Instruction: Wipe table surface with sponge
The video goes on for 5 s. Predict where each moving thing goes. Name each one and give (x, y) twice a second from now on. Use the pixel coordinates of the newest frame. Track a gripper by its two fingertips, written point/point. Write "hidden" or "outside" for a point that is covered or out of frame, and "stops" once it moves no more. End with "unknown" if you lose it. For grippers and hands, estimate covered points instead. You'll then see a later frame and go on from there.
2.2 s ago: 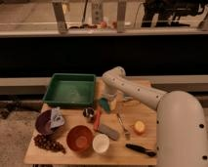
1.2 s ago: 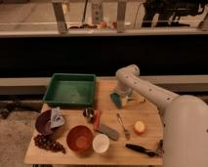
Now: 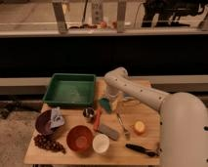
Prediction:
green sponge: (106, 105) (107, 102) (108, 100) (108, 98) (105, 103) (109, 106) (112, 106) (111, 103) (109, 99) (105, 104) (110, 108)
robot's right gripper: (108, 104)/(107, 103) (113, 104)/(113, 103) (115, 98)/(114, 98) (109, 96)/(108, 96) (105, 103)/(104, 102) (108, 106)/(108, 106) (116, 104)/(115, 103) (117, 99)/(117, 98) (110, 98)/(109, 97) (105, 103)/(104, 102) (113, 106)/(112, 105)

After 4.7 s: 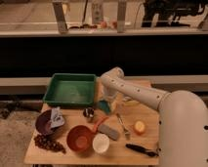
green sponge: (105, 107) (113, 108) (116, 102) (113, 99) (107, 102) (106, 106) stops
robot's right gripper: (106, 105)/(106, 104) (115, 106)/(114, 105) (120, 100)/(119, 99) (113, 97)/(113, 96) (107, 101)/(106, 101) (107, 106)/(106, 105) (109, 105)/(108, 104) stops

